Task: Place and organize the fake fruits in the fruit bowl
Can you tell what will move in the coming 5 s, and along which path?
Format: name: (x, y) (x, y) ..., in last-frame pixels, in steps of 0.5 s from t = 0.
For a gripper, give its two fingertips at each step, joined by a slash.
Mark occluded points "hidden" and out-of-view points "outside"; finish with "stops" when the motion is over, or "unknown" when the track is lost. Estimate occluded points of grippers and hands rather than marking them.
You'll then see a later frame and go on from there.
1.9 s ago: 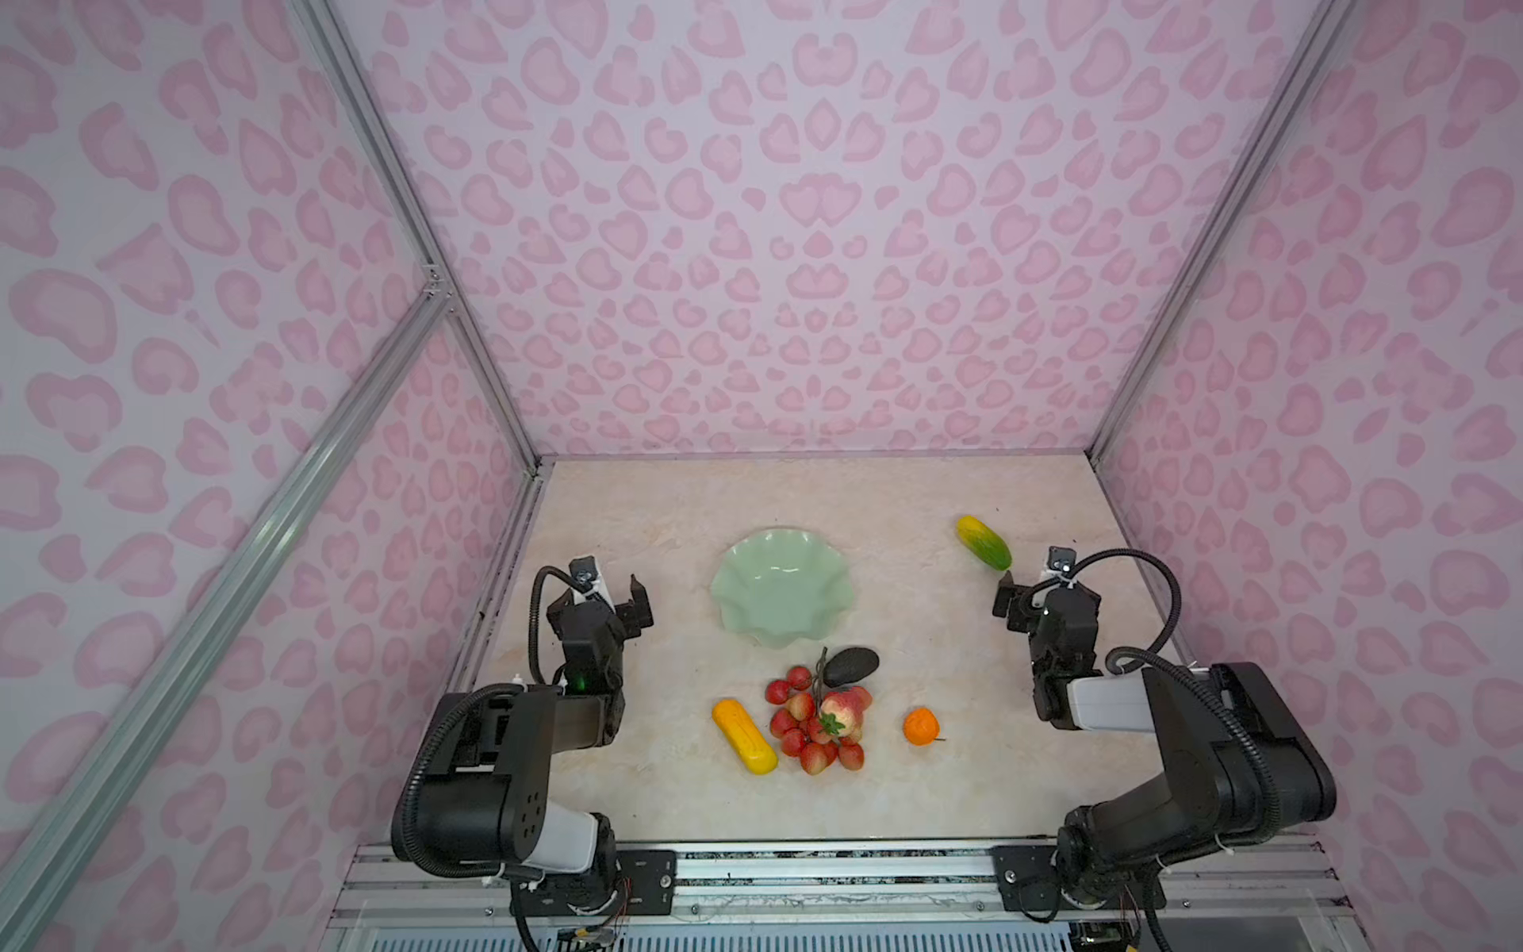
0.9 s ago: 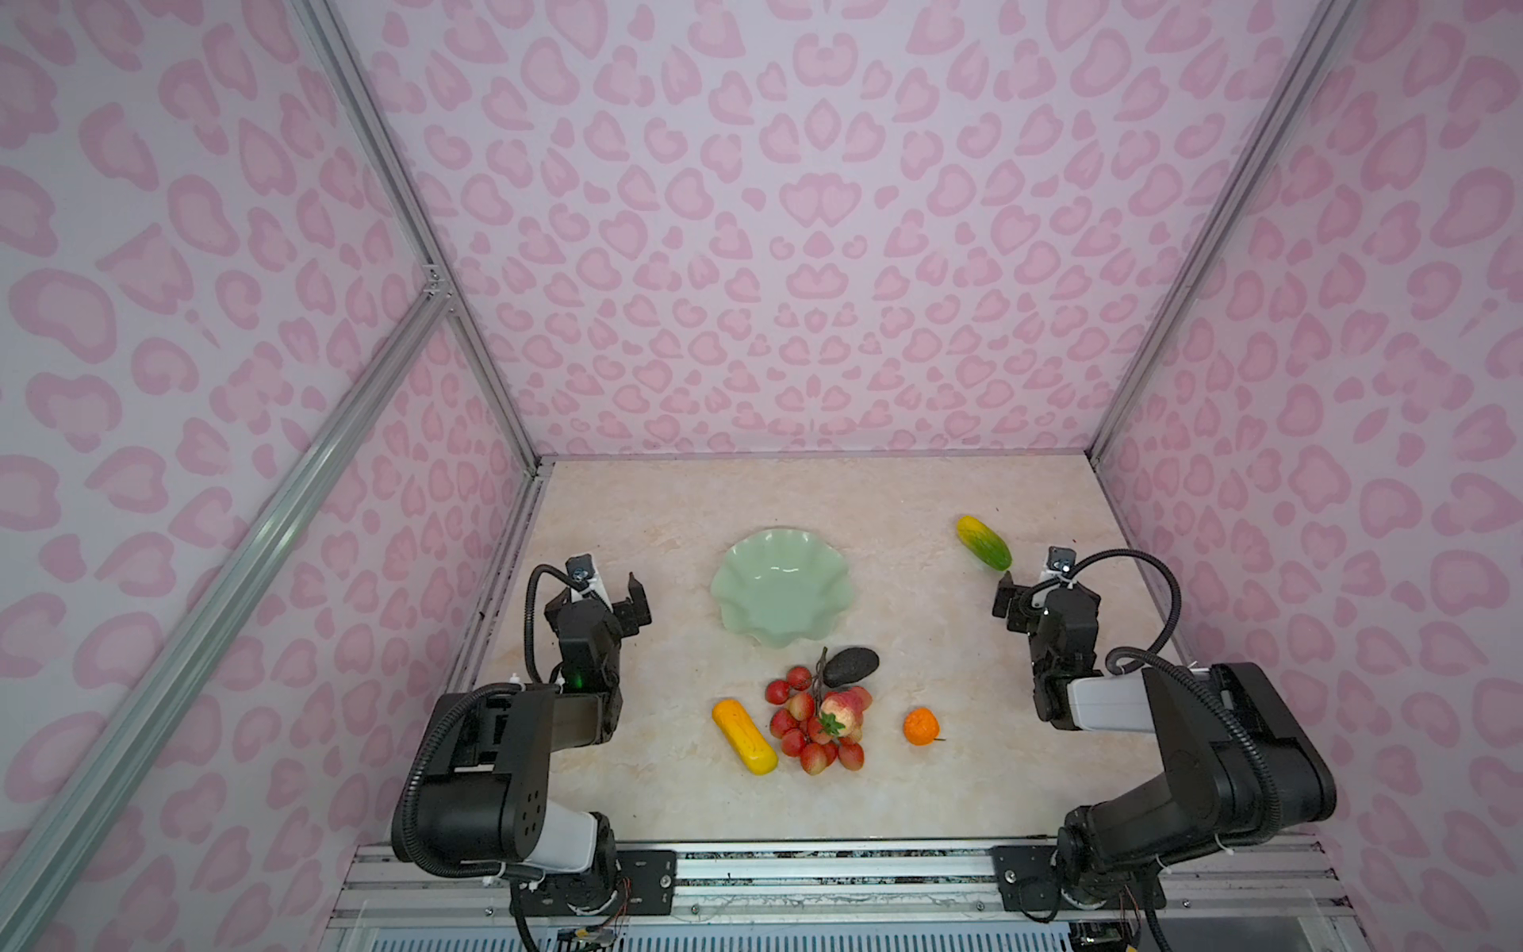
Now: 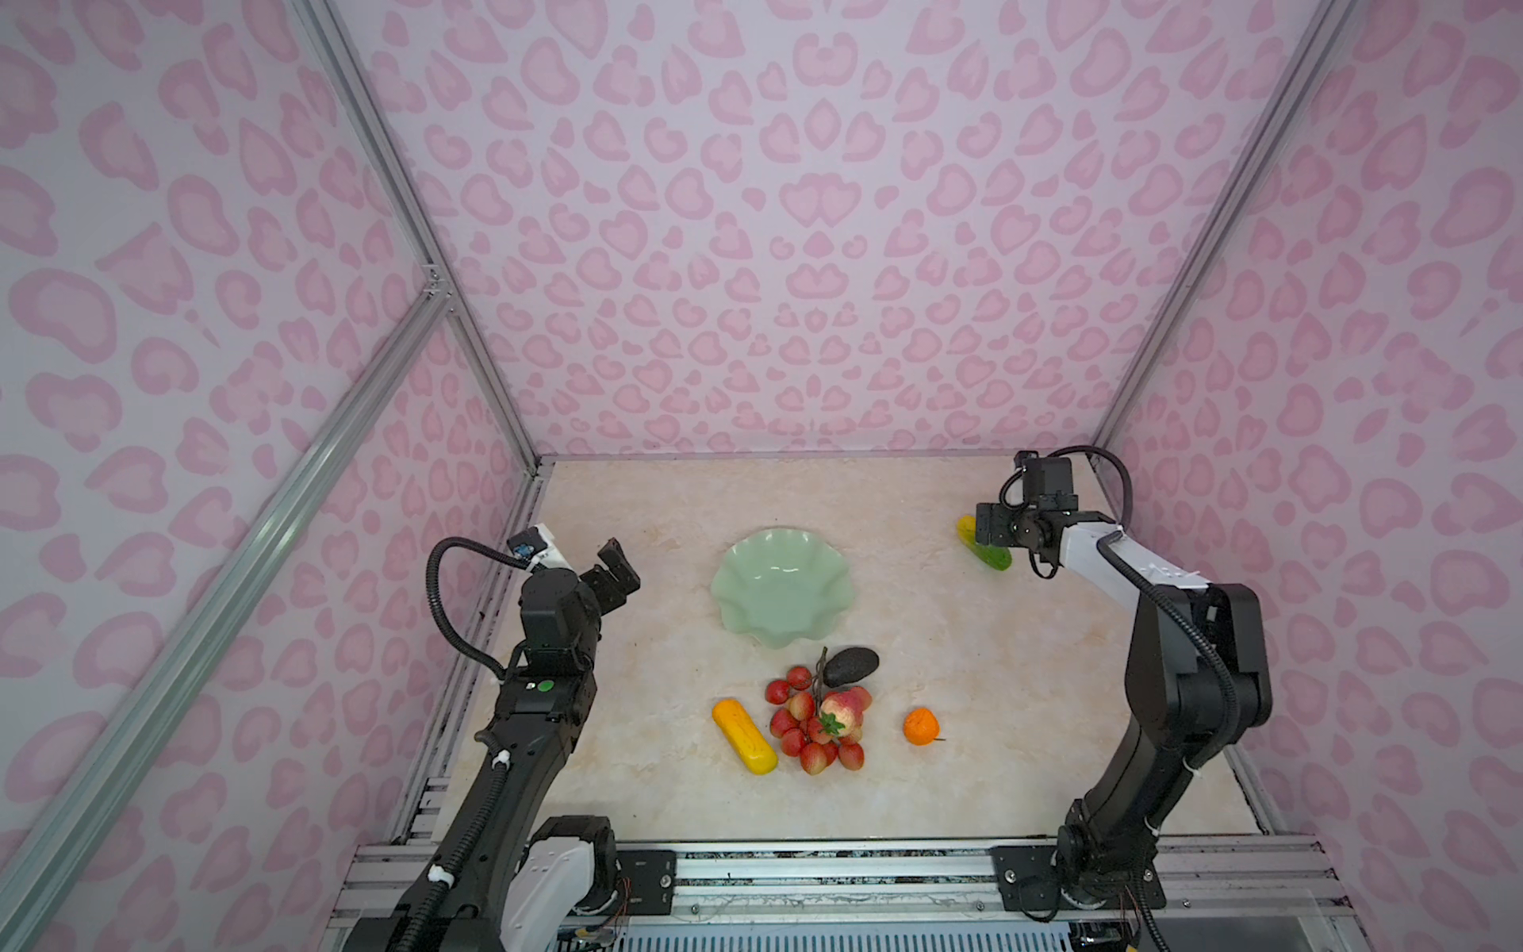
green-yellow papaya: (983, 543) (983, 543) (951, 544) (868, 542) (806, 573) (782, 588) stops
long yellow-orange fruit: (745, 735) (745, 735) (745, 735) (745, 735) (745, 735) (745, 735) (748, 737) (747, 706) (744, 637) (751, 598) (764, 595)
robot's left gripper: (559, 571)/(615, 542) (568, 578)/(622, 549) (567, 588)/(620, 558) (579, 614)/(631, 583) (633, 666)/(673, 638) (674, 695)/(712, 672) (715, 718)/(754, 704) (736, 711)/(759, 704) (713, 599)/(738, 594) (737, 581)/(761, 578) (736, 557)/(774, 551)
robot's right gripper: (981, 523)/(1037, 525) (963, 533)/(1002, 531) (955, 539)/(968, 538) (842, 523)/(857, 518) (767, 562)/(781, 555) (765, 571)/(791, 560) (827, 547)/(873, 534) (852, 579)/(897, 567) (849, 660)/(891, 642) (829, 720)/(869, 700) (822, 718)/(852, 704)

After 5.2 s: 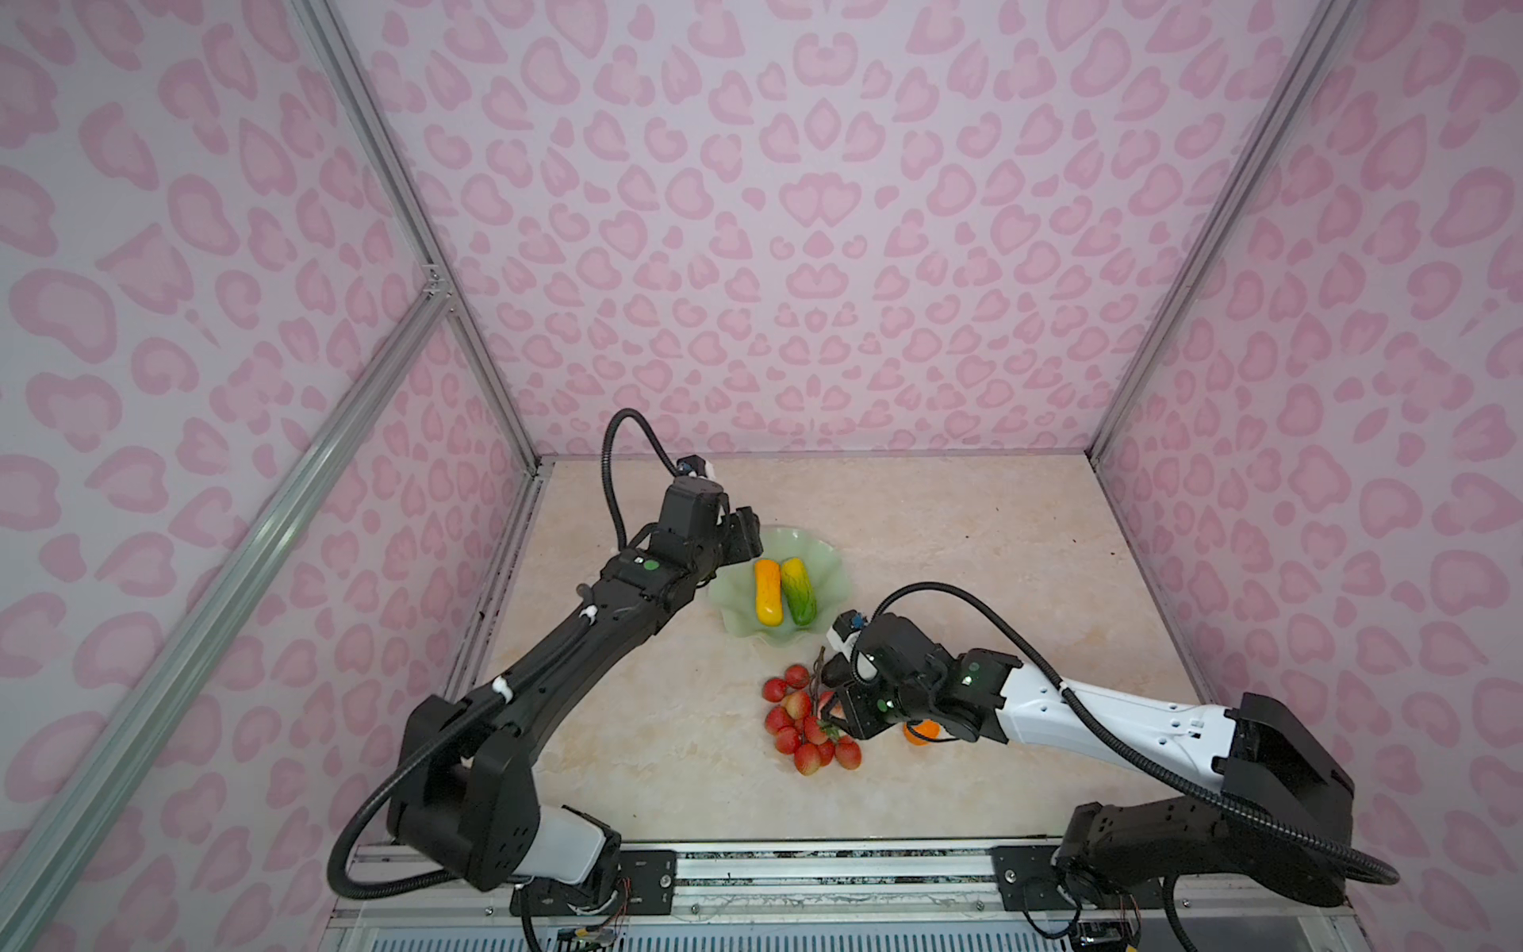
red peach with green leaves: (840, 712) (828, 638) hidden hidden (792, 612) stops
small orange: (921, 726) (921, 726) (921, 726) (921, 726) (921, 726) (921, 726) (915, 721) (890, 651) (835, 581) hidden (823, 583)
robot's left gripper: (716, 529)/(758, 521) (638, 589)/(687, 571) (622, 648)/(667, 627) (621, 652)/(668, 631) (630, 643)/(677, 624) (635, 640)/(681, 622) (636, 640)/(682, 622) (639, 642)/(684, 623) (647, 641)/(692, 627) (658, 644)/(703, 633) (659, 640)/(705, 630)
robot's right gripper: (826, 713)/(846, 704) (816, 635)/(839, 624) (791, 605)/(812, 595) (794, 588)/(830, 574) (839, 616)/(880, 602) (899, 718)/(943, 711) (905, 735)/(930, 732) (890, 656)/(908, 652) (823, 588)/(839, 583) (806, 584)/(840, 573) (858, 657)/(898, 634)

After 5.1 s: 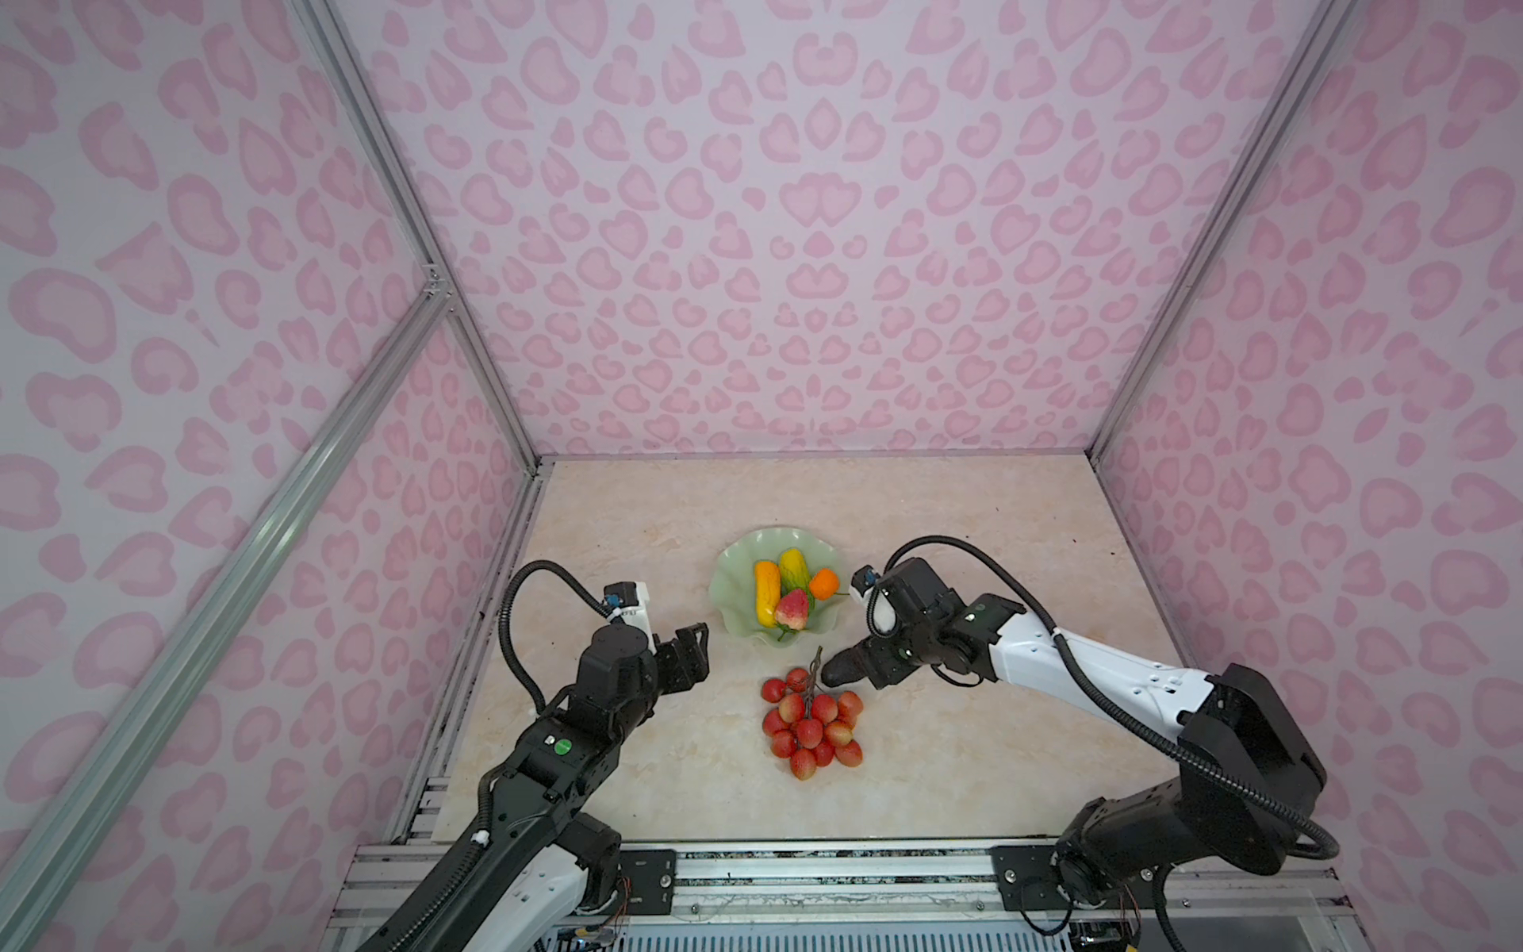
dark avocado: (847, 666) (837, 661) (821, 652) (815, 653) (814, 662) (845, 664) (815, 613) (749, 572) (746, 576) stops
robot's left gripper: (659, 637)/(705, 628) (658, 637)/(704, 627) (658, 638)/(704, 628) (657, 637)/(703, 628) (655, 636)/(702, 627) (655, 638)/(702, 628) (652, 635)/(698, 624) (639, 642)/(685, 630) (636, 645)/(683, 633) (657, 640)/(700, 631) (759, 644)/(792, 649)
robot's right gripper: (856, 664)/(893, 638) (836, 682)/(864, 653) (841, 679)/(864, 655) (811, 672)/(834, 651) (804, 662)/(816, 652) (859, 689)/(872, 678) (809, 593)/(825, 586) (742, 579)/(757, 577) (735, 576)/(760, 577) (781, 538)/(820, 538) (899, 542)/(950, 547)

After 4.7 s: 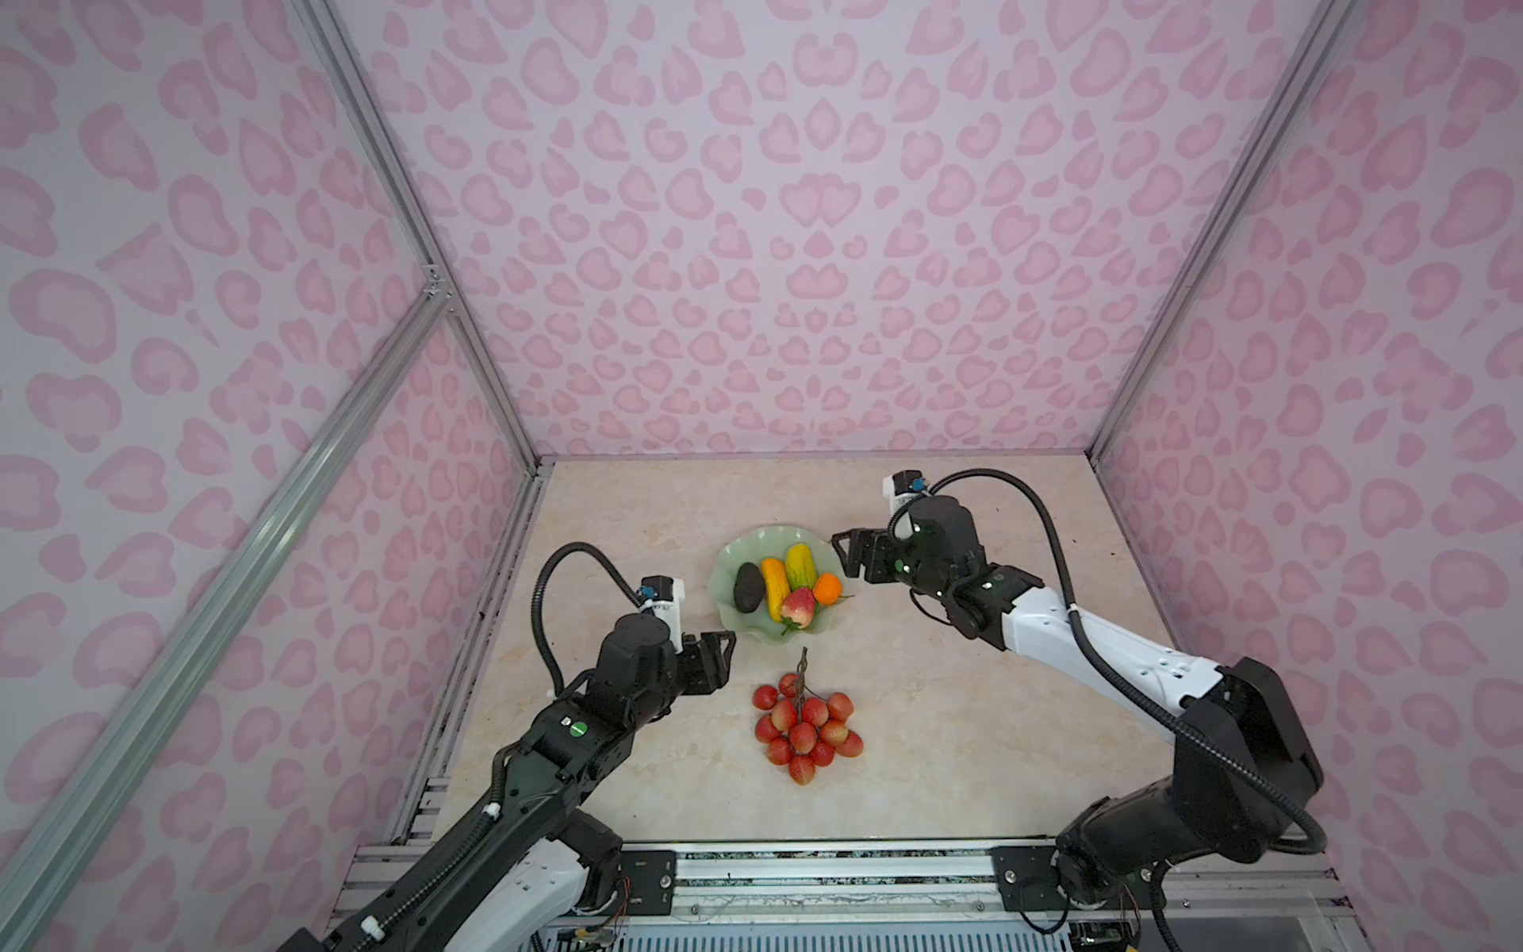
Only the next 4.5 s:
bunch of red lychees: (804, 724) (804, 724) (804, 724) (800, 714) (779, 660) (775, 613) (776, 599) stops
robot's left gripper: (698, 639)/(735, 637) (782, 650)/(812, 657) (798, 665)/(821, 670) (806, 664)/(812, 665) (791, 607)/(796, 608) (784, 547)/(788, 548) (762, 534)/(797, 538) (669, 500)/(733, 507) (569, 601)/(628, 588) (569, 586)/(627, 573)
robot's right gripper: (834, 539)/(881, 538) (916, 541)/(969, 547) (931, 550)/(983, 559) (934, 552)/(986, 562) (936, 551)/(987, 562) (947, 545)/(998, 558) (953, 535)/(1004, 550) (993, 552)/(1054, 566) (1014, 598)/(1077, 609) (1016, 575)/(1079, 587)

